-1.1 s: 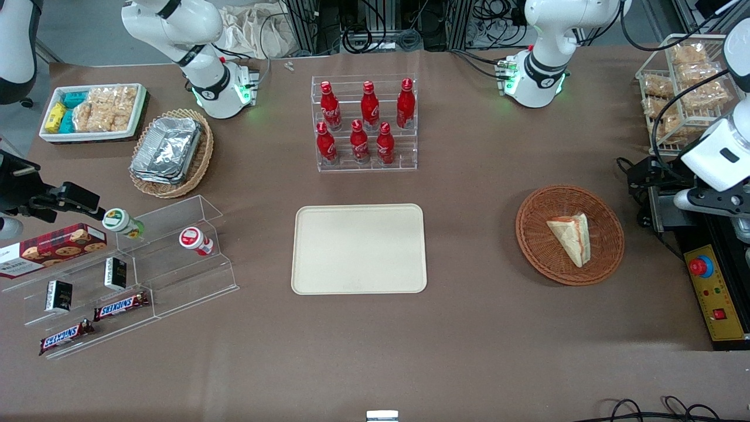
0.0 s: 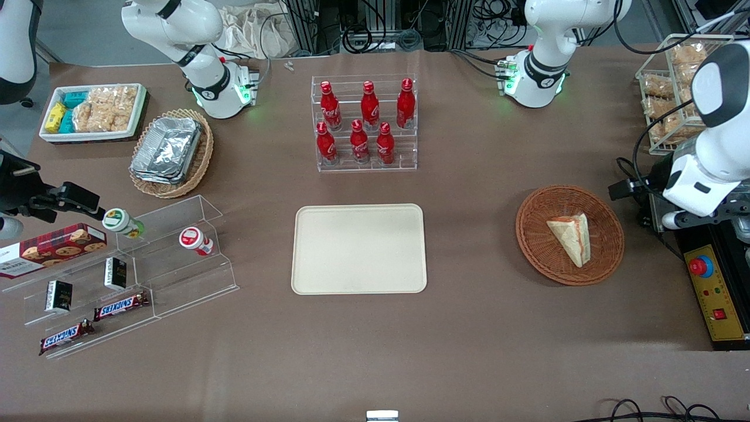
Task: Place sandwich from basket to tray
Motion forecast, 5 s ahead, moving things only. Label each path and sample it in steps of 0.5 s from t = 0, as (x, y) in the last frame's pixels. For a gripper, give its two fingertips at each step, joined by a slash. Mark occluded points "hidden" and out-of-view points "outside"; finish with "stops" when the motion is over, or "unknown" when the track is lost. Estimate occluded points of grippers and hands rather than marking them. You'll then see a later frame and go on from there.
triangular sandwich: (572, 238) (572, 238) (572, 238) (572, 238) (572, 238) (572, 238) (573, 228) (565, 195) (477, 199) (425, 236) (408, 254)
gripper: (612, 198)/(652, 189) (595, 217)/(627, 202) (579, 237)/(605, 219) (566, 238)/(590, 221) (559, 239)/(581, 224) (563, 237)/(573, 229) (569, 224)/(575, 219) (560, 189)/(567, 184) (473, 182)/(481, 179) (412, 228)/(419, 227) (405, 246)/(411, 245)

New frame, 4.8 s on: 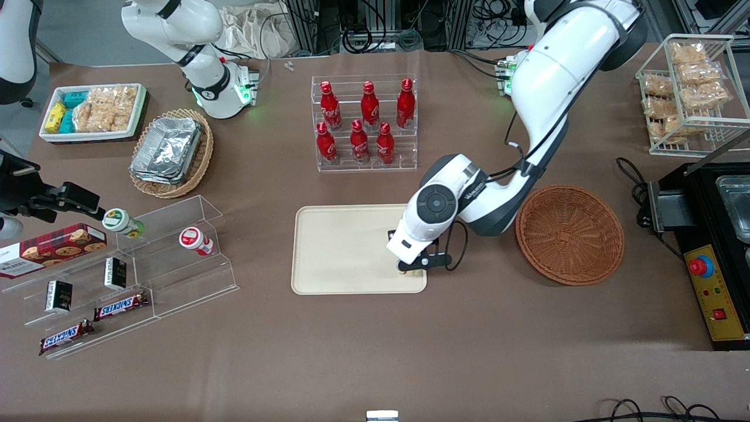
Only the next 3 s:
gripper: (407, 242)/(413, 241) (403, 246)/(408, 245) (396, 253)/(420, 250) (402, 263)/(435, 254) (466, 256)/(503, 239) (553, 238)/(595, 225) (617, 222)/(664, 221)

